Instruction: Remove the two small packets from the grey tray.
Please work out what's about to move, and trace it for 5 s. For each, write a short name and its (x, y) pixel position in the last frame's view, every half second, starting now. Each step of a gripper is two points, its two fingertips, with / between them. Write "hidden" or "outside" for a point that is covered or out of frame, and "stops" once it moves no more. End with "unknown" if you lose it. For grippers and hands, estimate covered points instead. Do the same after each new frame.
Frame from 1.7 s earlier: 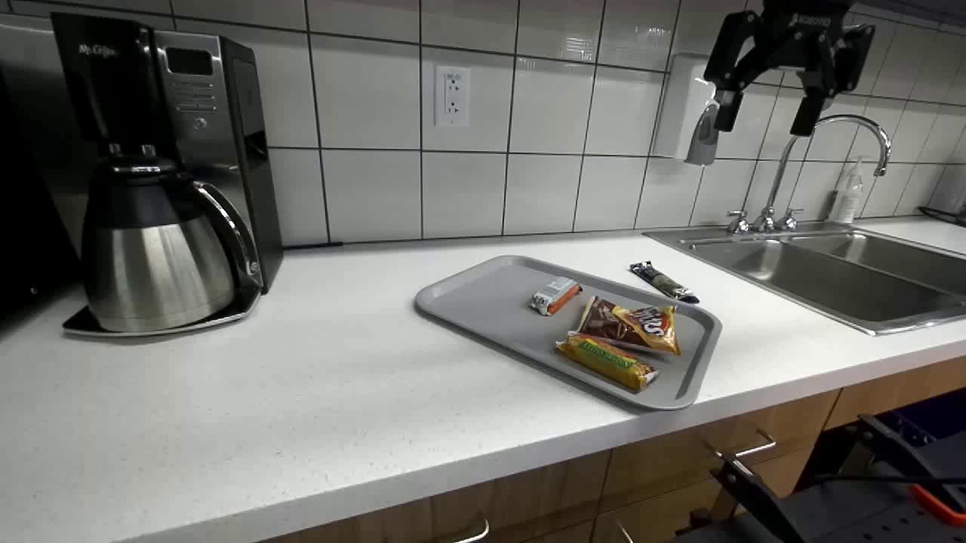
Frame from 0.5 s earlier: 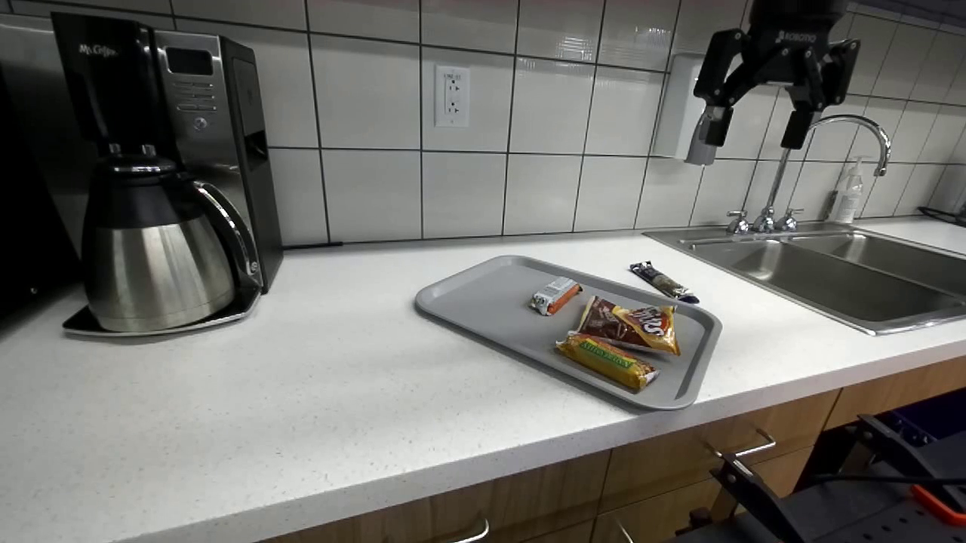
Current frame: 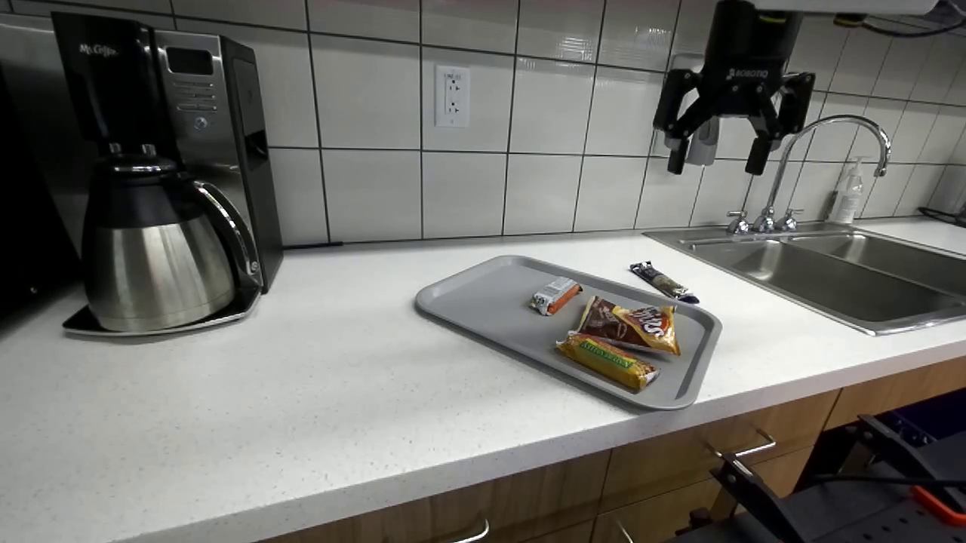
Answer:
gripper: (747, 172)/(677, 173) (716, 199)/(645, 200) (688, 224)/(620, 224) (654, 235)/(591, 233) (618, 243)/(559, 241) (599, 256)/(543, 254) (591, 276)/(537, 274) (588, 289)/(536, 286) (578, 293)/(529, 289) (565, 300)/(533, 296) (559, 298)/(537, 296)

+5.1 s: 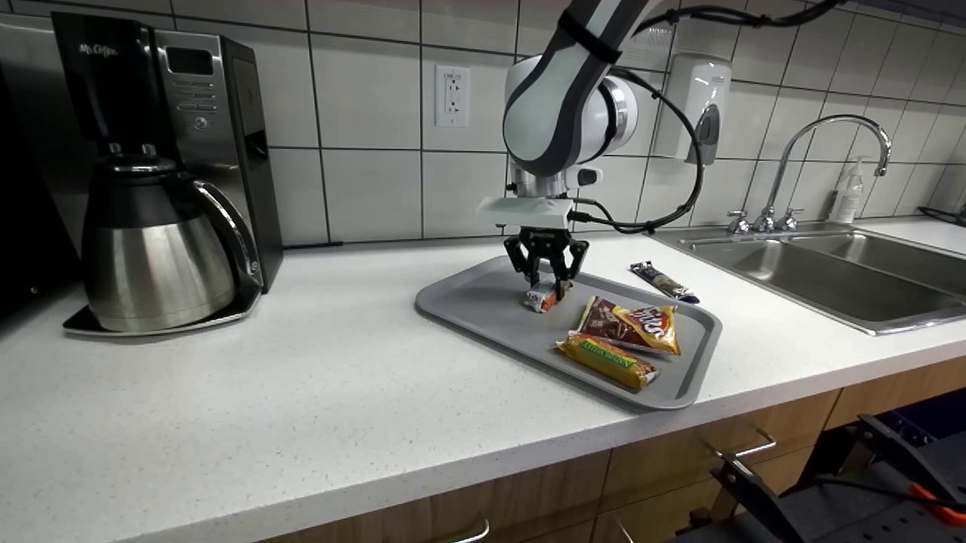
small white and orange packet: (546, 294) (548, 278) (568, 260) (589, 243) (619, 241) (627, 238) (614, 239) (602, 249) (596, 260) stops
gripper: (559, 298)/(537, 295) (559, 282)/(537, 279) (567, 255)/(545, 251) (604, 247)/(582, 245) (634, 244)/(612, 243) (643, 238)/(620, 237) (622, 244)/(601, 244) (610, 253)/(590, 253) (606, 266)/(586, 267) (614, 258)/(575, 259) (619, 241)/(576, 242)

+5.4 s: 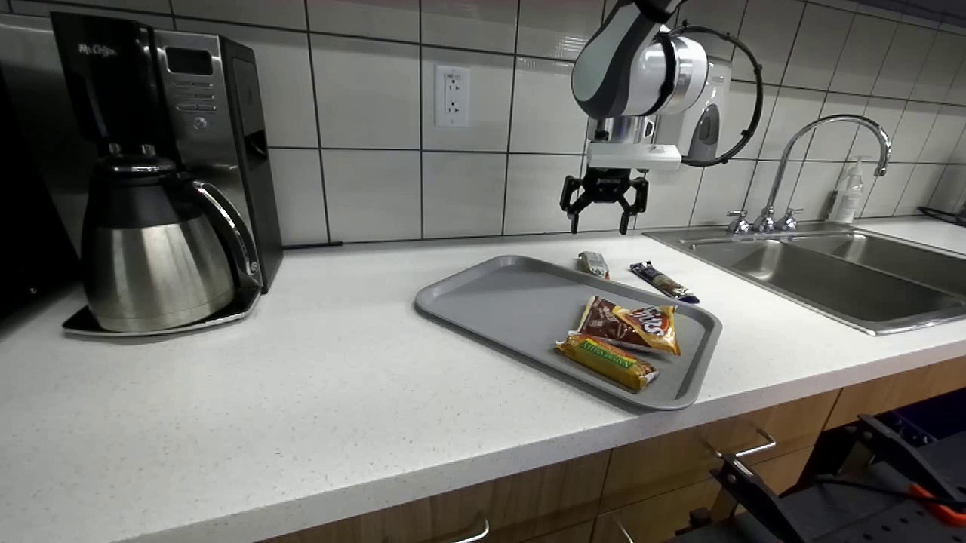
gripper: (620, 233)/(576, 233) (621, 227)/(575, 226) (629, 220)/(582, 218) (631, 221)/(584, 222) (626, 236)/(580, 240) (629, 257)/(585, 266) (629, 270)/(589, 285) (625, 282)/(584, 300) (629, 300)/(586, 317) (638, 322)/(595, 341) (643, 336)/(599, 356)

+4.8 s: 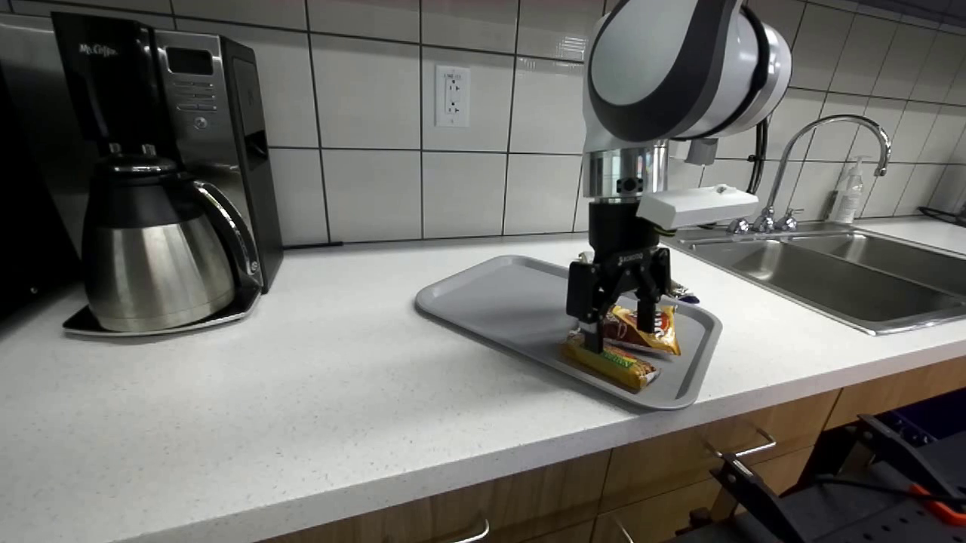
yellow granola bar packet: (607, 360) (607, 360) (607, 360) (608, 361) (607, 362) (597, 348) (587, 334) (571, 317) (541, 301) (507, 296) (473, 303)
gripper: (642, 331)/(598, 351) (645, 344)/(601, 365) (640, 350)/(594, 370) (628, 349)/(582, 367) (613, 356)/(583, 367) (604, 355)/(582, 362) (591, 336)/(569, 342) (579, 314)/(557, 321) (549, 297)/(527, 304) (509, 290)/(485, 299) (475, 296)/(449, 307)

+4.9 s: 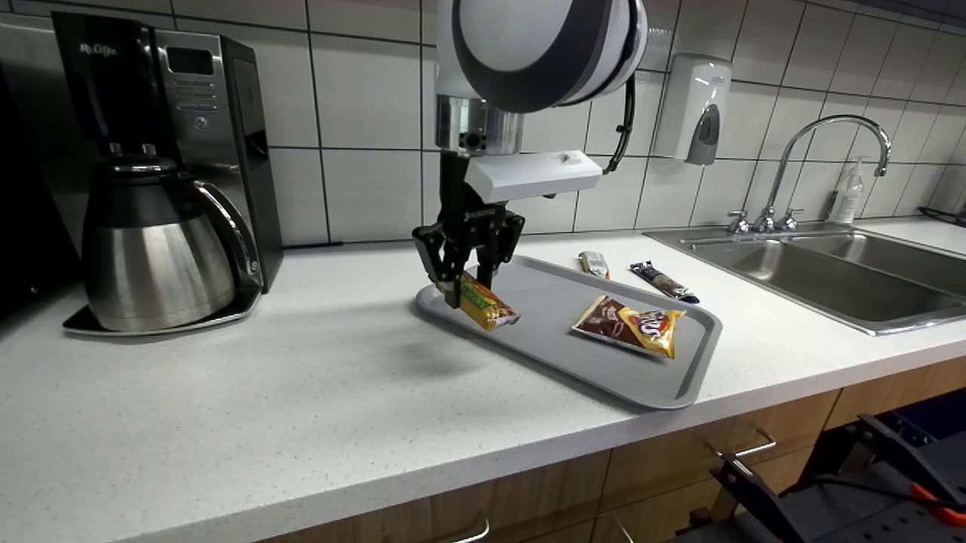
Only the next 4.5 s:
yellow granola bar packet: (477, 300) (449, 318) (436, 341) (433, 356) stops
gripper: (479, 295)/(454, 305) (451, 312)/(425, 324) (438, 334)/(412, 347) (439, 348)/(411, 363) (450, 332)/(392, 359) (450, 313)/(393, 337) (463, 282)/(407, 301) (495, 255)/(440, 271) (534, 238)/(480, 252) (565, 228)/(511, 241)

